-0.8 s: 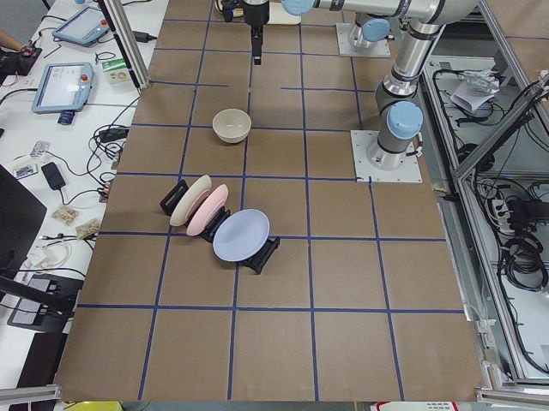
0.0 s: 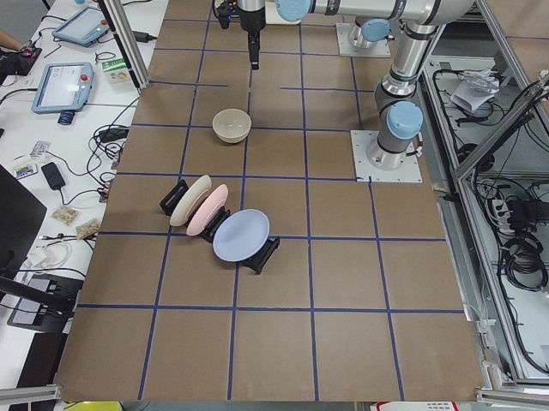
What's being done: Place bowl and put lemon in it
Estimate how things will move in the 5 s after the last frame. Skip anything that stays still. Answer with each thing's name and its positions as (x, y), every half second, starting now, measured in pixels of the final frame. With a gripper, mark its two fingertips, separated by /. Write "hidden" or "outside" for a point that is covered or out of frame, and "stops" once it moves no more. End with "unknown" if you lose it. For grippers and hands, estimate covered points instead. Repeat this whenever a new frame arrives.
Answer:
cream bowl: (232, 126) (232, 126) (232, 126) (232, 126) (232, 126) (232, 126) (234, 110) (236, 87) (240, 82) (243, 80) (245, 79)
right gripper: (255, 69)/(255, 65) (243, 97)/(241, 92) (231, 124)/(228, 119) (222, 144)/(218, 139) (225, 143)/(222, 138) (227, 142)/(225, 137) (232, 126)/(230, 121) (237, 103)/(236, 99) (240, 97)/(240, 93) (244, 95)/(243, 90) (247, 92)/(245, 87)

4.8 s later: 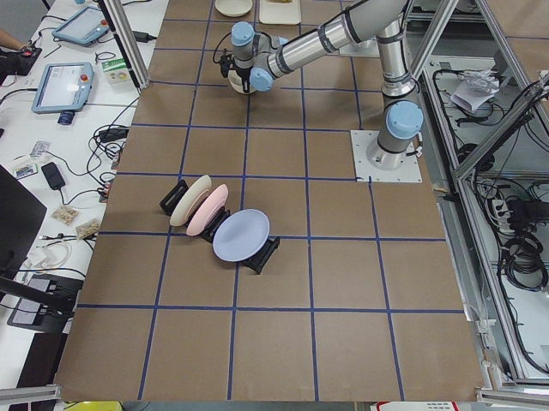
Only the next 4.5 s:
yellow lemon: hidden hidden hidden (241, 46) (245, 71) (245, 75) (245, 78) stops
right gripper: (246, 93)/(245, 89) (247, 88)/(246, 83) (249, 83)/(246, 77) (249, 77)/(246, 71) (248, 72)/(246, 67) stops
left gripper: outside outside outside (241, 50)/(242, 43) (243, 75)/(244, 67) (241, 67)/(243, 58) (239, 58)/(241, 50) (238, 51)/(239, 43) outside outside

